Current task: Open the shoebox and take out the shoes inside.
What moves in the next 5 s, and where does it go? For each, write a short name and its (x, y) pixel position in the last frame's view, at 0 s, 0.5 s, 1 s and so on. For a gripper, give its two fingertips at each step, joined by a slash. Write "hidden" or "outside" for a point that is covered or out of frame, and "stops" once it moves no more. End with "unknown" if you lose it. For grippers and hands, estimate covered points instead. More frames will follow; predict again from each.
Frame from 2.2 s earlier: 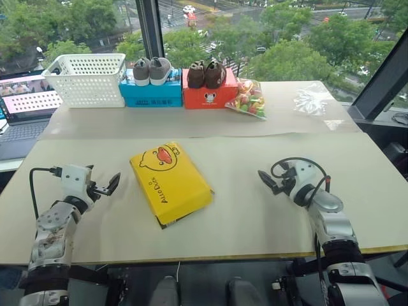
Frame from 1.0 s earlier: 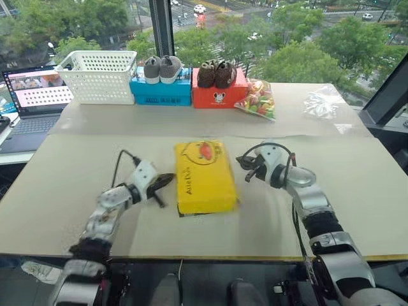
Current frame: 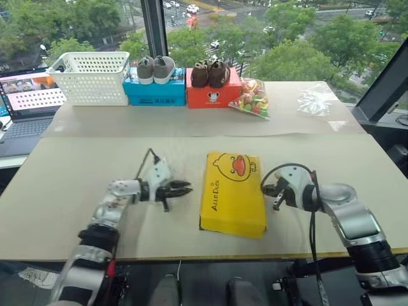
yellow shoebox: (233, 194) (228, 190) (210, 182) (202, 184) (198, 187) (194, 191) (194, 191) (196, 199) (200, 218) (200, 214) (194, 177)
green shoe: hidden hidden (226, 188) (226, 188) (226, 188) (226, 188) (229, 188) (232, 190) (236, 196) (234, 188) (224, 162)
green shoe: hidden hidden (207, 191) (207, 191) (207, 191) (207, 191) (208, 191) (210, 196) (213, 211) (212, 206) (204, 172)
left gripper: (191, 184)/(193, 189) (153, 160)/(154, 192) (146, 131)/(148, 172) (148, 130)/(150, 171) (150, 139)/(153, 176) (153, 148)/(156, 181) (154, 148)/(158, 181) (154, 145)/(159, 177) (157, 138)/(162, 171) (159, 135)/(163, 168) (160, 135)/(164, 169)
right gripper: (260, 190)/(261, 187) (249, 182)/(250, 179) (188, 158)/(189, 156) (187, 160)/(191, 154) (204, 169)/(212, 158) (222, 177)/(233, 161) (222, 175)/(230, 166) (222, 175)/(227, 171) (224, 177)/(227, 174) (223, 169)/(225, 166) (221, 144)/(224, 142)

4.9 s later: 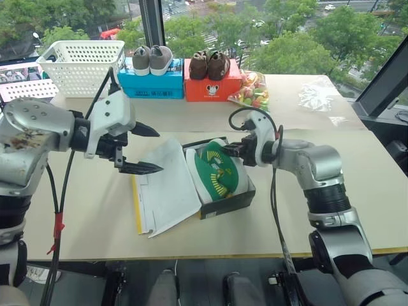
yellow shoebox: (194, 183) (190, 153) (190, 158) (189, 161) (189, 162) (189, 162) (189, 162) (189, 162) (189, 162) (189, 161) (192, 160)
green shoe: (225, 167) (222, 142) (242, 147) (268, 152) (286, 162) (297, 162) stops
green shoe: (205, 177) (198, 152) (201, 158) (200, 159) (200, 160) (200, 160) (200, 160) (202, 161) (204, 162) (205, 162) (208, 161)
left gripper: (160, 136)/(164, 169) (161, 134)/(165, 168) (167, 132)/(170, 166) (172, 131)/(174, 165) (175, 130)/(176, 164) (170, 131)/(170, 165) (157, 134)/(159, 167) (155, 134)/(159, 167) (154, 135)/(159, 168) (154, 135)/(160, 167) (156, 138)/(162, 171)
right gripper: (220, 149)/(223, 147) (225, 122)/(227, 120) (245, 129)/(248, 127) (272, 134)/(274, 132) (294, 148)/(301, 146) (303, 139)/(325, 135) (199, 146)/(202, 142) (194, 163)/(199, 158) (209, 155)/(222, 138) (210, 163)/(221, 145) (209, 165)/(217, 154)

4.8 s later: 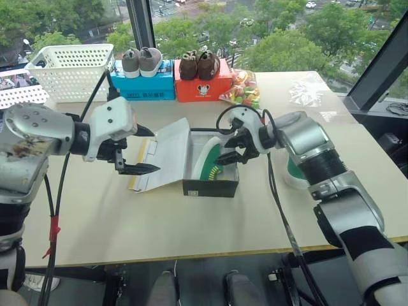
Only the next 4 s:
green shoe: (208, 161) (207, 160) (205, 156) (211, 146) (243, 120) (270, 119) (266, 151) (264, 156) (266, 159)
left gripper: (155, 136)/(161, 168) (158, 142)/(165, 174) (156, 142)/(164, 174) (156, 140)/(164, 172) (164, 138)/(170, 170) (169, 137)/(173, 169) (166, 138)/(170, 170) (164, 140)/(173, 170) (124, 141)/(149, 154)
right gripper: (214, 162)/(224, 146) (203, 170)/(208, 165) (203, 162)/(206, 159) (207, 151)/(210, 148) (240, 124)/(242, 121) (265, 123)/(267, 120) (262, 157)/(265, 154) (258, 140)/(272, 127) (283, 106)/(295, 103)

